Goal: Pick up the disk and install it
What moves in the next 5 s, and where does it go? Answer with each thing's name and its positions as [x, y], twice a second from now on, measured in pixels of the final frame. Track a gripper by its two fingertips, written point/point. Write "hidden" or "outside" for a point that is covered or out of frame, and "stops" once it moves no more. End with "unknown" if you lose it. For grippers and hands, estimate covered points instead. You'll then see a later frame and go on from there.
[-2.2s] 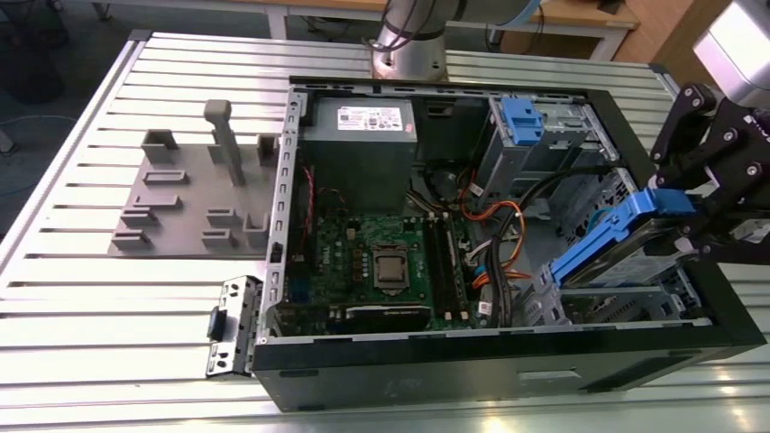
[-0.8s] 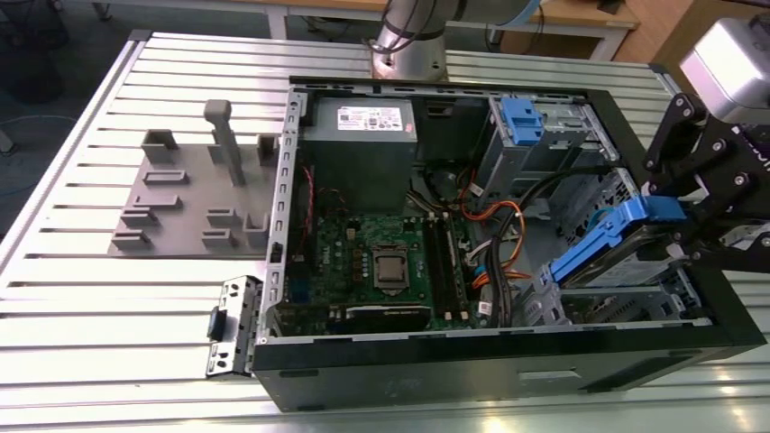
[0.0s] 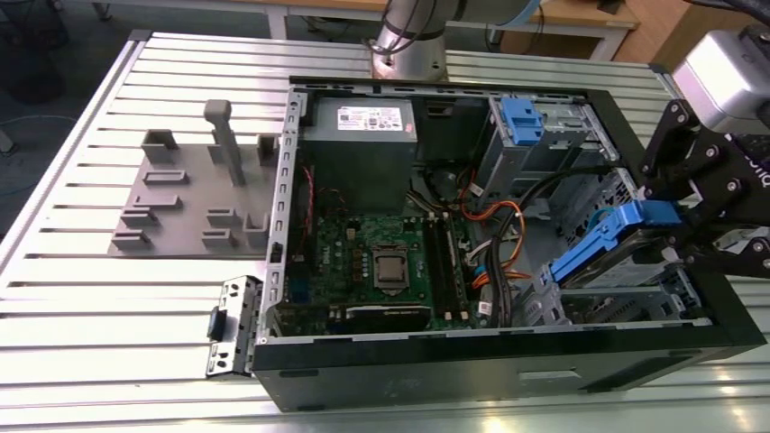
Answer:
hard disk in blue caddy: [614, 251] [609, 255] [604, 259] [599, 263] [594, 267] [585, 276] stops
gripper: [633, 227]/[646, 257] [631, 229]/[643, 259] [631, 230]/[643, 259] [630, 228]/[644, 261] [629, 226]/[645, 263] [632, 223]/[648, 261] [639, 215]/[656, 253] [639, 214]/[656, 252] [641, 219]/[652, 245] [645, 230]/[646, 232] [645, 230]/[645, 230]

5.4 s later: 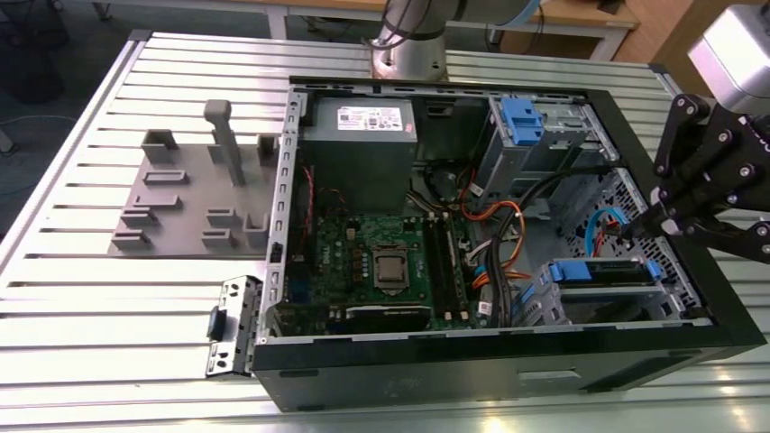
gripper: [645, 229]/[645, 229] [644, 228]/[644, 229] [643, 230]/[643, 230] [640, 235]/[641, 235] [639, 238]/[639, 239] [641, 242]/[641, 242] [645, 245]/[646, 245] [649, 245]/[649, 245] stops

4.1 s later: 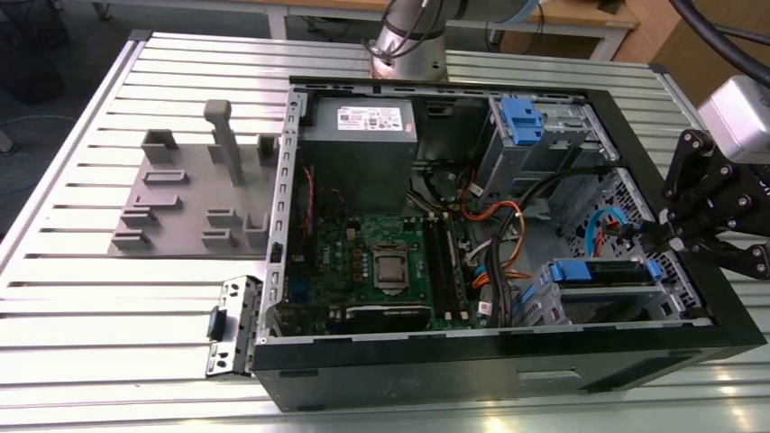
gripper: [654, 244]/[654, 244] [654, 244]/[655, 244] [655, 244]/[655, 244] [653, 239]/[657, 249] [650, 231]/[660, 257] [645, 221]/[655, 246] [645, 215]/[655, 239] [642, 211]/[652, 234] [640, 209]/[650, 231] [641, 209]/[651, 231] [646, 212]/[656, 234]

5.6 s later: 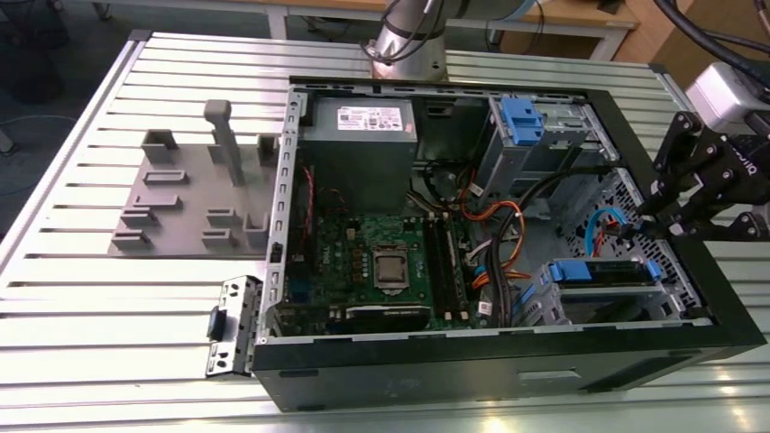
power connector with red and orange wires: [630, 230] [628, 227] [627, 226] [627, 226] [627, 233] [628, 239] [628, 243] [627, 246] [626, 249] stops
gripper: [646, 212]/[657, 234] [649, 218]/[654, 228] [650, 220]/[653, 225] [650, 221]/[652, 226] [649, 230]/[652, 235] [653, 241]/[656, 247] [650, 245]/[653, 250] [648, 249]/[651, 255] [647, 253]/[649, 259] stops

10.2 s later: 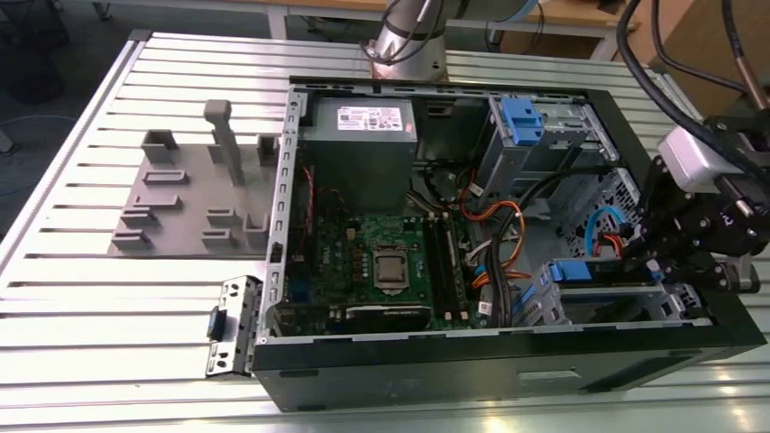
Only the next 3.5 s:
gripper: [631, 255]/[636, 267] [637, 249]/[642, 262] [640, 246]/[645, 258] [648, 248]/[648, 248] [656, 244]/[656, 244] [660, 241]/[660, 241] stops

